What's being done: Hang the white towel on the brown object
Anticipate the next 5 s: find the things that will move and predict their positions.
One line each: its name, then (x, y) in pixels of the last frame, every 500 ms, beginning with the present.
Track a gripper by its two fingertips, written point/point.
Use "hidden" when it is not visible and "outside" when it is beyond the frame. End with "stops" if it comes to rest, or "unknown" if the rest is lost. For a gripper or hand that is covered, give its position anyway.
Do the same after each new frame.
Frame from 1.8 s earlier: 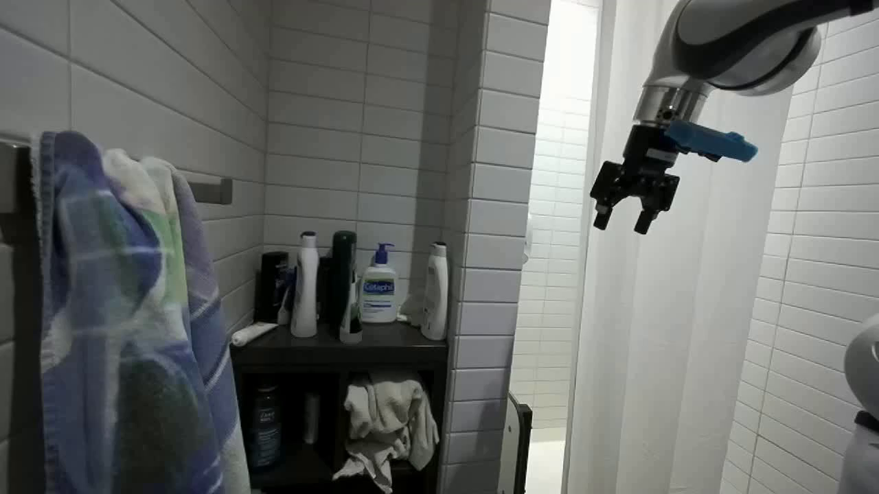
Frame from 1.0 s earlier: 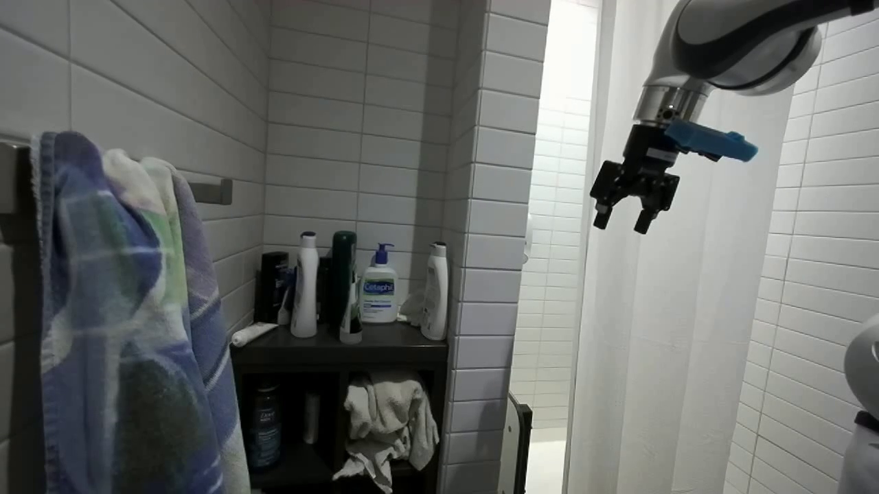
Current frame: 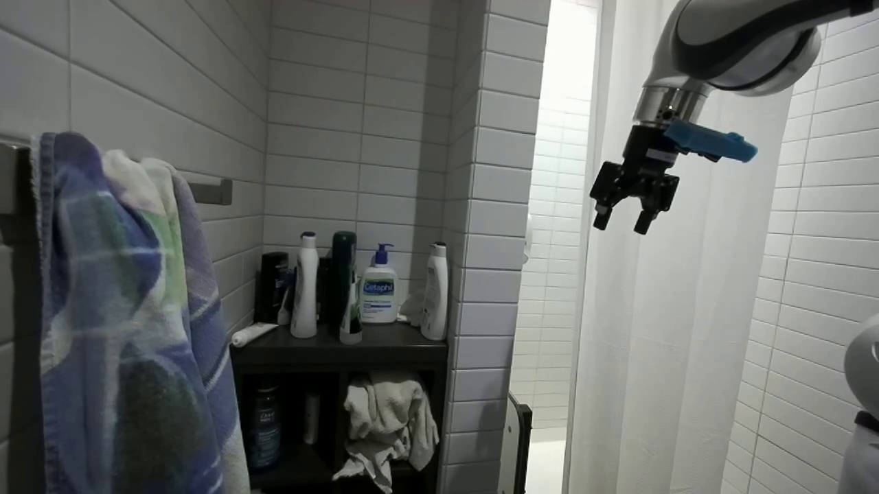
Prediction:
gripper: (637, 234)/(600, 230) (627, 260)/(588, 259) (611, 302)/(570, 307) (566, 322)/(527, 331) (546, 376)/(508, 391) (538, 431)/(502, 454) (497, 434)/(463, 460) (485, 409)/(453, 431) (486, 411)/(453, 432) (484, 407)/(452, 428) (467, 418)/(433, 443)

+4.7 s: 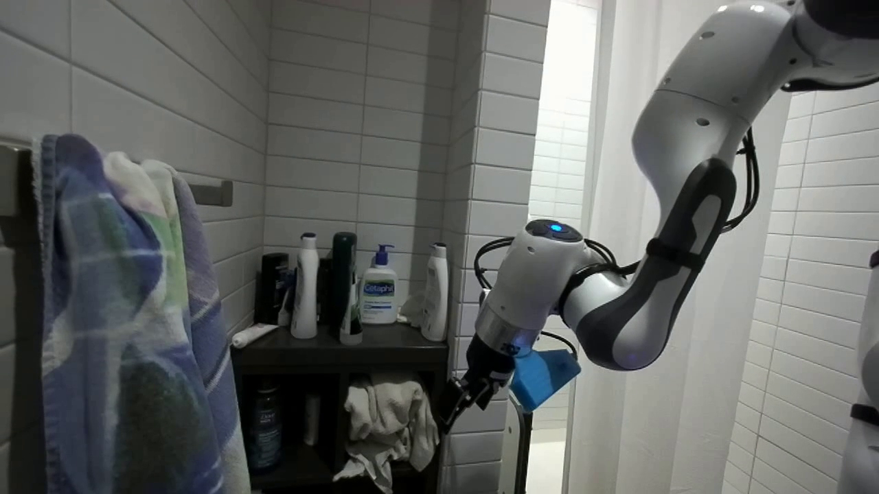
gripper: (479, 405)/(446, 426) (451, 425)/(417, 452) (439, 427)/(406, 457) (456, 439)/(423, 469) (445, 441)/(411, 468) (427, 434)/(391, 458) (422, 425)/(387, 446) (421, 411)/(385, 428) (411, 403)/(376, 420) (394, 389)/(358, 406) (391, 388)/(356, 405)

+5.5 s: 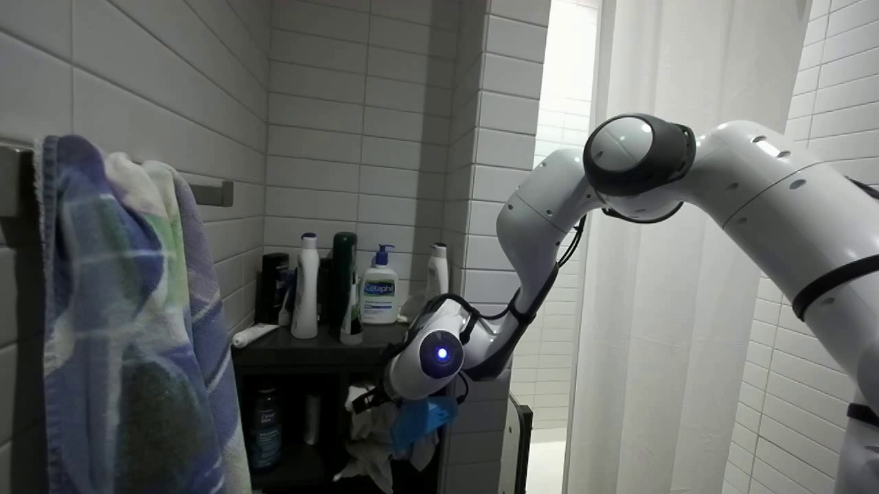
gripper: (399, 386)/(364, 402) (399, 385)/(365, 402) (399, 386)/(365, 404) (393, 392)/(372, 403) (386, 397)/(379, 400) (386, 401)/(379, 405) (389, 403)/(383, 407) (392, 403)/(386, 407) (393, 400)/(387, 404) (397, 400)/(392, 405) (401, 394)/(395, 399)

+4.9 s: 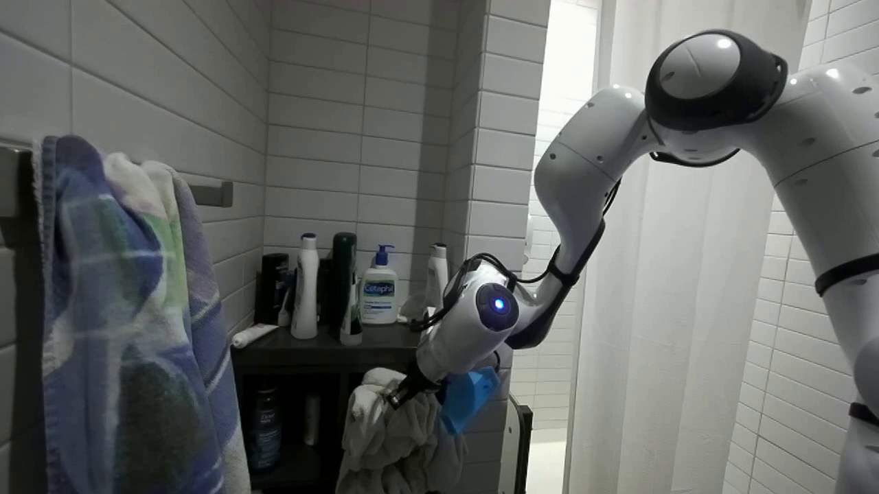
white towel: (400, 438) (403, 439) (409, 439) (417, 429) (409, 411) (404, 394) (381, 376) (357, 360) (336, 346) (336, 339) (336, 332)
gripper: (400, 395)/(394, 400) (413, 390)/(408, 396) (435, 392)/(430, 398) (444, 380)/(440, 387) (437, 339)/(433, 345) (430, 305)/(425, 310) (417, 267)/(411, 271) (398, 240)/(391, 244) (368, 205)/(359, 208) (351, 187)/(342, 190) (367, 171)/(358, 174)

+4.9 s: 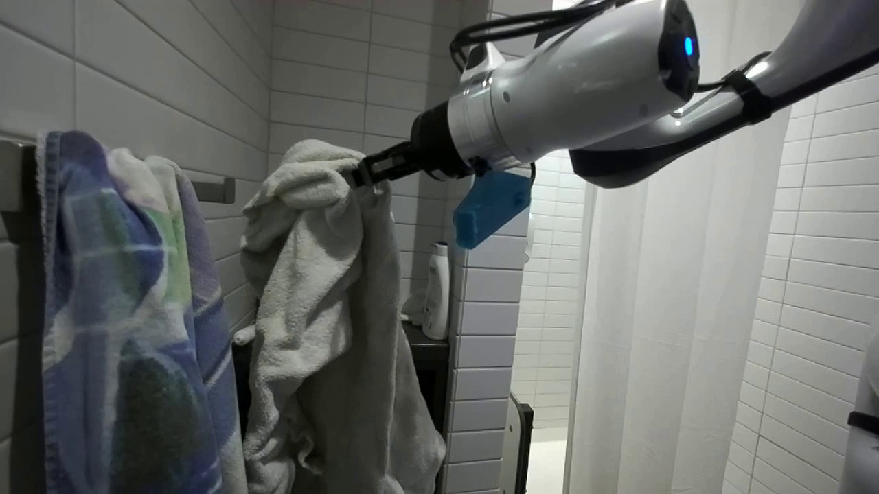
white towel: (336, 333) (331, 323) (325, 313) (314, 304) (295, 301) (291, 299) (290, 298) (292, 289) (287, 267) (280, 267) (261, 283)
gripper: (365, 175)/(356, 178) (375, 127)/(365, 129) (374, 99)/(364, 99) (337, 121)/(326, 121) (302, 116)/(289, 117) (303, 121)/(292, 122) (301, 114)/(289, 115) (301, 101)/(289, 101) (293, 58)/(279, 57) (285, 63)/(272, 62) (279, 122)/(267, 122)

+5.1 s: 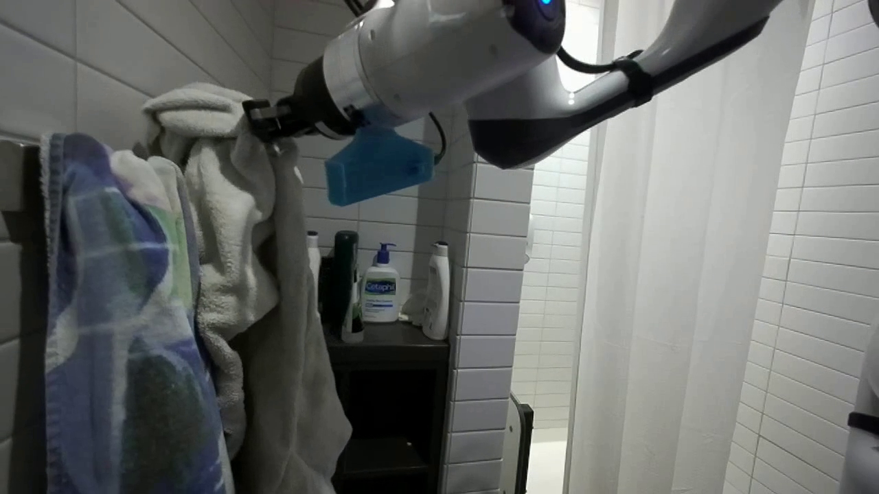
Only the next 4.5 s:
white towel: (255, 288) (252, 294) (248, 298) (245, 295) stops
gripper: (271, 133)/(259, 134) (264, 158)/(252, 159) (266, 180)/(255, 182) (258, 172)/(246, 174) (212, 146)/(198, 150) (223, 161)/(209, 166) (230, 165)/(217, 169) (233, 168)/(221, 172) (234, 170)/(222, 173) (250, 173)/(221, 180)

